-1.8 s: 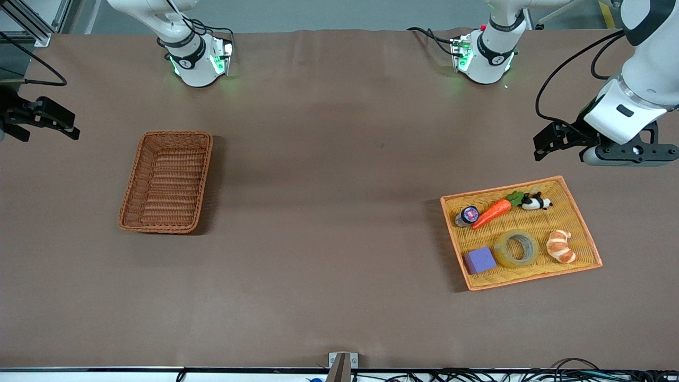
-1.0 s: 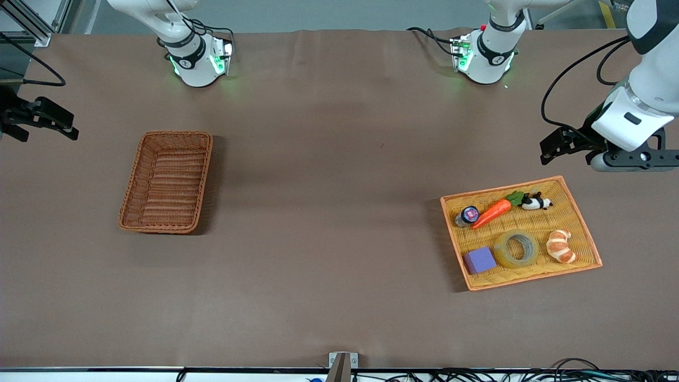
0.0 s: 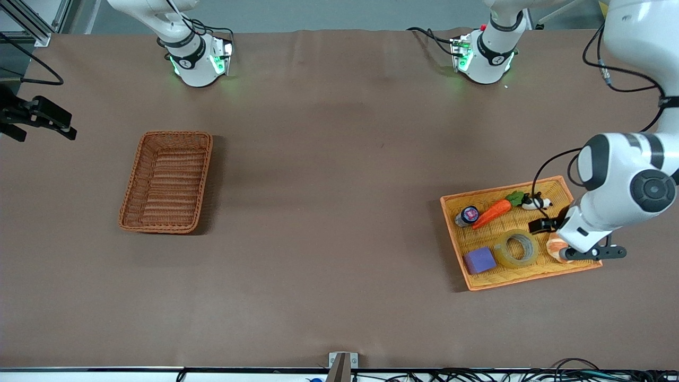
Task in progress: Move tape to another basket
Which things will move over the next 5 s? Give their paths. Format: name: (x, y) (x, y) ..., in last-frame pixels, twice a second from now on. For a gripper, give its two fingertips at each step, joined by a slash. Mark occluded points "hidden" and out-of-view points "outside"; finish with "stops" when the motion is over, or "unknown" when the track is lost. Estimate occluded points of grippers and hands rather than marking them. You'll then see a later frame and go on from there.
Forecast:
yellow tape roll: (516, 249) (516, 249) (516, 249) (514, 249) (465, 233) (416, 218) (354, 201) (305, 191) hidden hidden (300, 186)
robot's left gripper: (534, 231)/(568, 229) (516, 243)/(547, 242) (515, 253)/(544, 250) (518, 255)/(531, 253) (537, 256)/(544, 255) (484, 231)/(493, 232) (369, 205)/(376, 206) (316, 192)/(322, 194) (303, 189)/(315, 193) (311, 183)/(341, 190) (384, 207)/(423, 208)
robot's right gripper: (26, 137)/(73, 136) (26, 137)/(73, 136) (26, 137)/(73, 136) (26, 137)/(73, 136) (24, 138)/(71, 136) (23, 138)/(70, 136) (21, 137)/(68, 136) (23, 138)/(69, 137) (51, 156)/(94, 153) (106, 185)/(144, 182) (213, 187)/(246, 187)

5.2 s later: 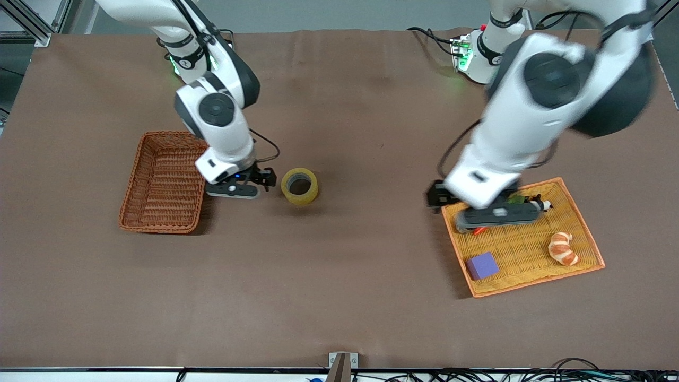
yellow tape roll: (300, 186) (300, 186) (300, 186) (296, 187) (288, 190) (277, 193) (225, 188) (173, 184) (159, 183) (167, 183) (171, 183)
robot's left gripper: (436, 209)/(478, 207) (534, 190)/(577, 187) (553, 173)/(597, 172) (557, 172)/(603, 174) (588, 148)/(634, 149) (579, 154)/(625, 154) (585, 154)/(631, 152) (581, 152)/(626, 151) stops
robot's right gripper: (235, 186)/(266, 189) (257, 191)/(285, 191) (269, 190)/(296, 189) (272, 192)/(293, 191) (279, 193)/(285, 194) (256, 192)/(264, 193) (161, 196)/(169, 196) (123, 191)/(131, 189) (144, 187)/(151, 185) (148, 189)/(158, 186) (115, 210)/(149, 201)

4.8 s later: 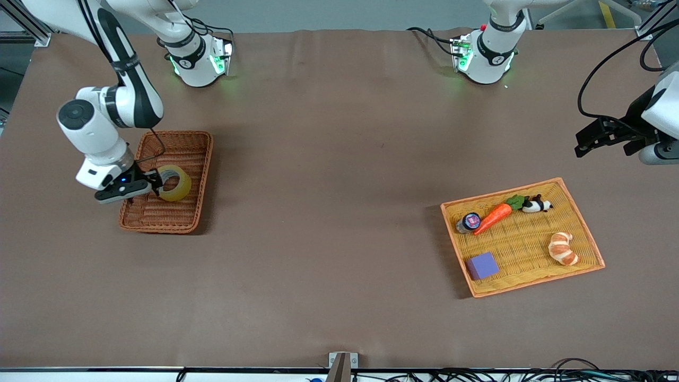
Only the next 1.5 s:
robot's right gripper: (129, 202)/(154, 195) (91, 204)/(128, 197) (49, 172)/(91, 166) (31, 138)/(75, 138)

